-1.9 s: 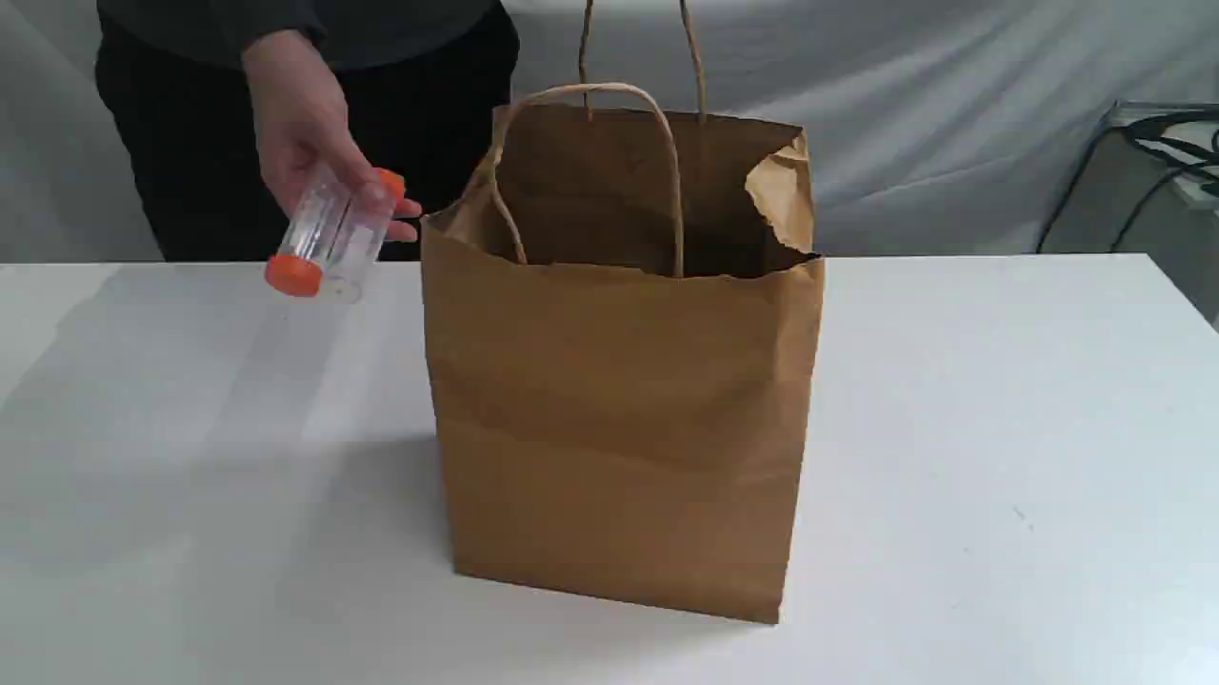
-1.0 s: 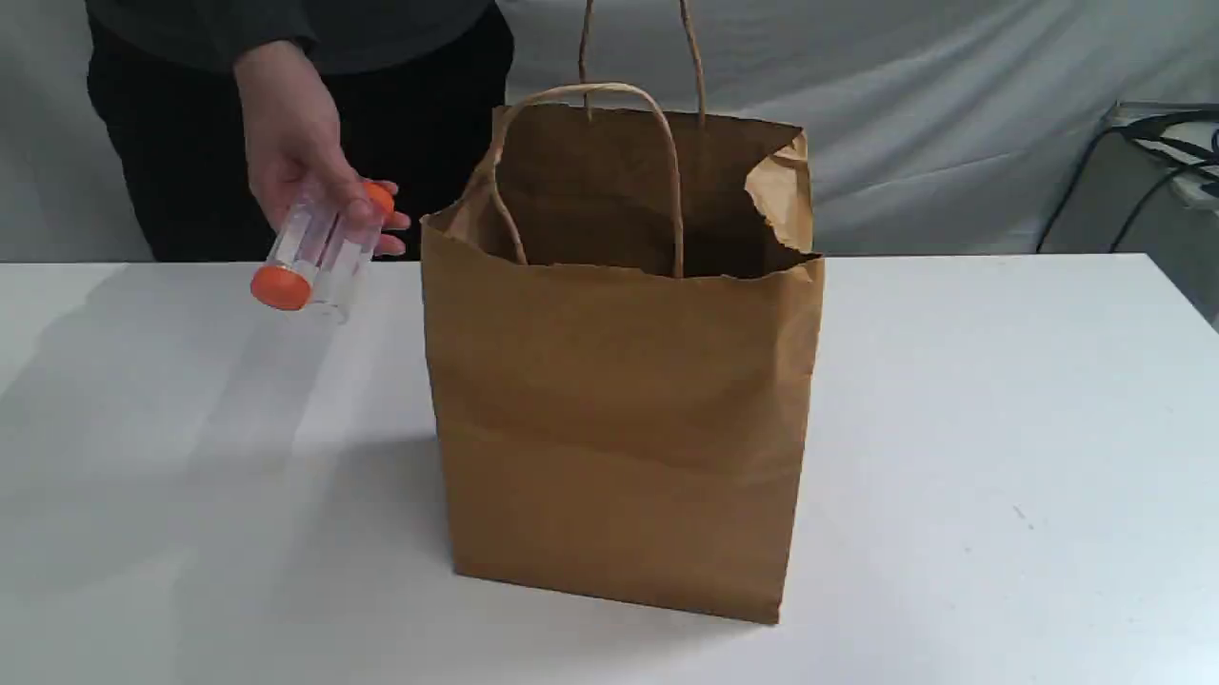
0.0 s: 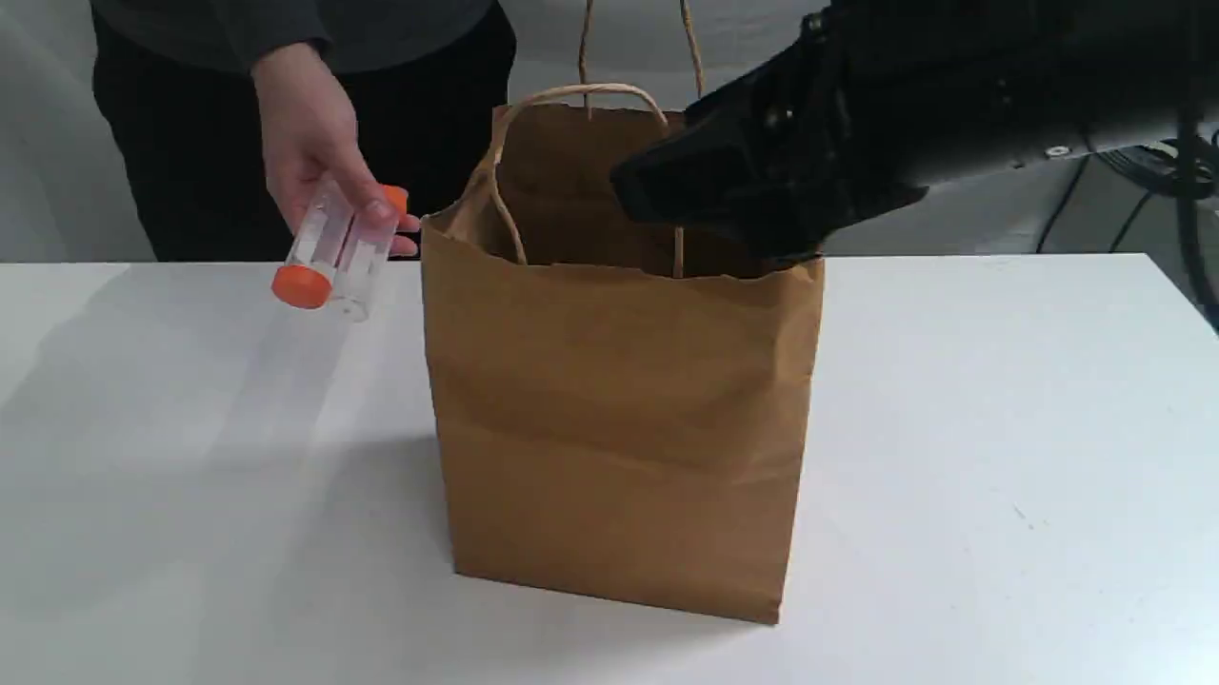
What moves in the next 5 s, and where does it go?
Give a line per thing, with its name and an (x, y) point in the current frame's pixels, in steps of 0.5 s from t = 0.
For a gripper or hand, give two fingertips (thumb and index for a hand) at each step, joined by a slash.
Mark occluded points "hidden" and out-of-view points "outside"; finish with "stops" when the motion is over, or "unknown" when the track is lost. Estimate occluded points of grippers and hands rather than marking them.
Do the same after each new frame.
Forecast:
clear tube with orange cap: (318, 242) (304, 232) (305, 227) (307, 229) (284, 242) (368, 206) (440, 167) (430, 170) stops
clear tube with orange cap: (369, 251) (356, 244) (356, 239) (357, 242) (333, 253) (407, 203) (467, 166) (460, 169) hidden hidden hidden
left gripper: outside outside outside outside outside (347, 23)/(335, 49) (425, 57)/(410, 85) (502, 83)/(466, 128) (538, 114)/(484, 170) (549, 135)/(485, 196) (560, 148)/(493, 206)
right gripper: (613, 175)/(630, 217) (608, 193)/(670, 255) (621, 188)/(686, 269) (630, 181)/(686, 268) (630, 181)/(686, 268) (630, 181)/(687, 270) (628, 186)/(688, 272) (627, 188)/(688, 271) stops
hand on the left: (383, 213)/(419, 225) (371, 205)/(405, 219) (370, 201)/(405, 215) (372, 201)/(406, 217) (349, 215)/(384, 229) (413, 175)/(441, 194) (473, 144)/(477, 172) (463, 144)/(467, 170) (445, 146)/(433, 177) (440, 147)/(419, 182) (439, 151)/(419, 185)

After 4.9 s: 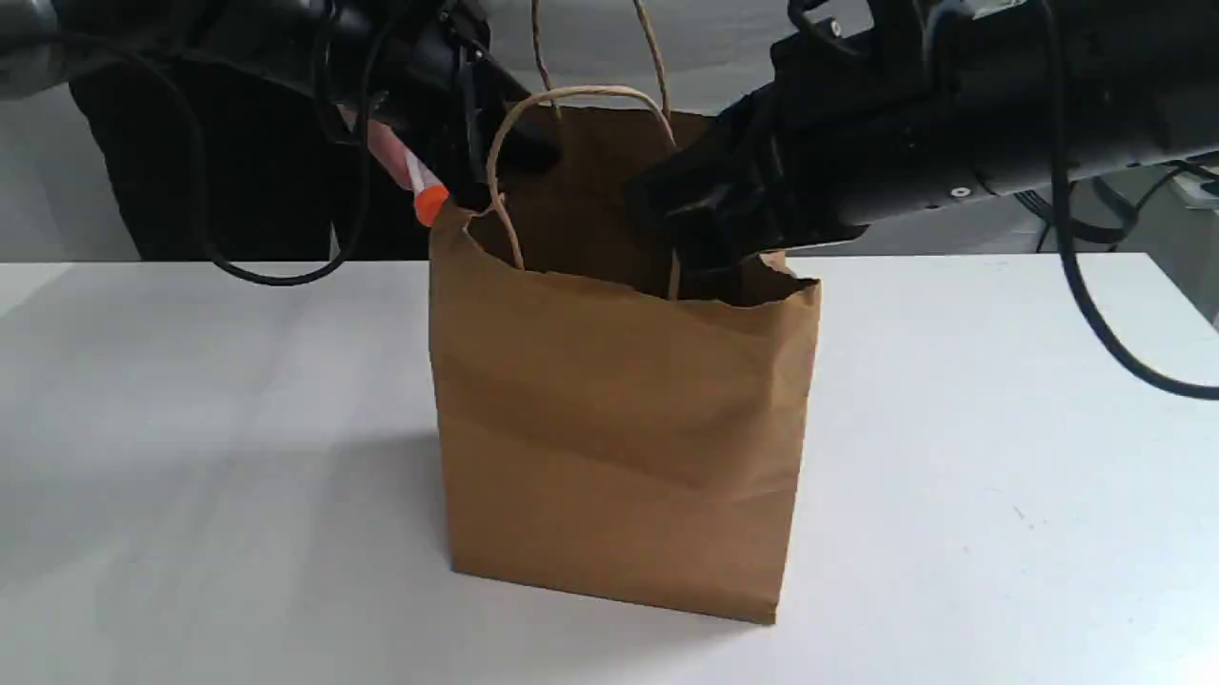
brown paper bag: (621, 365) (626, 349) (666, 307) (699, 286) (686, 281) (656, 271) (649, 312) (662, 363) (679, 381) (695, 388) (712, 394)
clear tube with orange cap: (425, 169) (445, 161) hidden (514, 0) hidden hidden hidden hidden hidden hidden hidden
left gripper: (560, 152)/(490, 209) (561, 130)/(507, 190) (524, 115)/(494, 164) (499, 110)/(480, 152) (499, 94)/(482, 131) (499, 66)/(485, 96) (528, 94)/(513, 121) (550, 134)/(535, 160) (556, 136)/(540, 163) (561, 124)/(545, 152) (561, 117)/(544, 145)
right gripper: (625, 194)/(686, 268) (621, 181)/(675, 240) outside outside outside (691, 57)/(701, 101) (711, 137)/(721, 184) (751, 234)/(762, 290) (768, 267)/(780, 328) (767, 274)/(780, 335) (766, 272)/(791, 337)
hand on the left: (436, 152)/(415, 186) (451, 144)/(434, 178) (470, 100)/(480, 103) outside outside (84, 145)/(61, 156) (123, 145)/(102, 145) (107, 125)/(91, 119) outside outside outside
hand on the right: outside outside outside outside outside outside (533, 21)/(549, 36) (499, 39)/(519, 56) (434, 60)/(454, 77) (364, 75)/(380, 90) (305, 90)/(316, 104)

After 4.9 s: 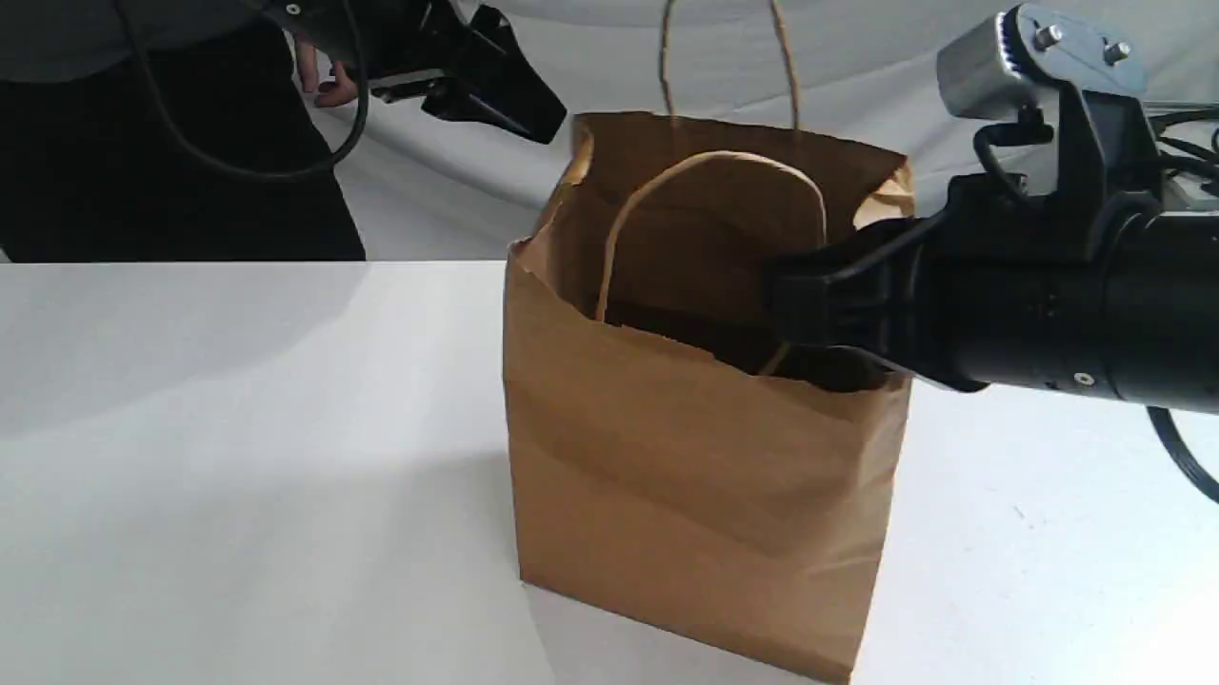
brown paper bag: (709, 394) (724, 396) (739, 399) stops
left gripper: (566, 114)/(549, 143) (542, 128)/(524, 155) (518, 141)/(499, 168) (471, 91)/(451, 119) outside outside outside outside outside outside outside
right gripper: (766, 280)/(781, 341) (767, 241)/(832, 325) (769, 202)/(882, 309) (940, 97)/(1035, 176) outside outside outside outside outside outside outside
hand on the left: outside outside outside outside outside outside outside outside outside (341, 194)/(310, 198) (623, 167)/(602, 202)
hand on the right: (309, 88)/(320, 101) (290, 102)/(302, 117) (272, 116)/(284, 133) (280, 110)/(295, 116) outside outside outside (347, 61)/(364, 63) (475, 67)/(487, 74) (688, 78)/(693, 91) (750, 65)/(758, 61)

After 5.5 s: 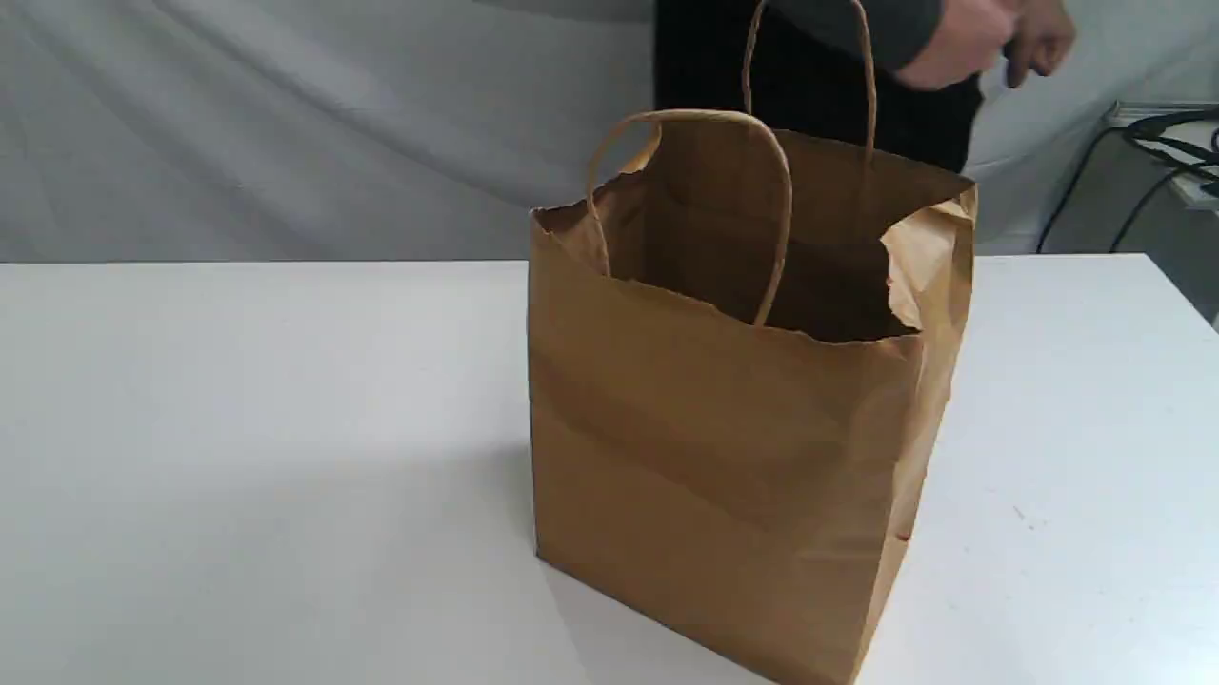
hand on the right: (1013, 84)/(1040, 70) outside outside outside outside outside outside outside (1109, 202)/(1073, 196) (823, 34)/(781, 15) outside

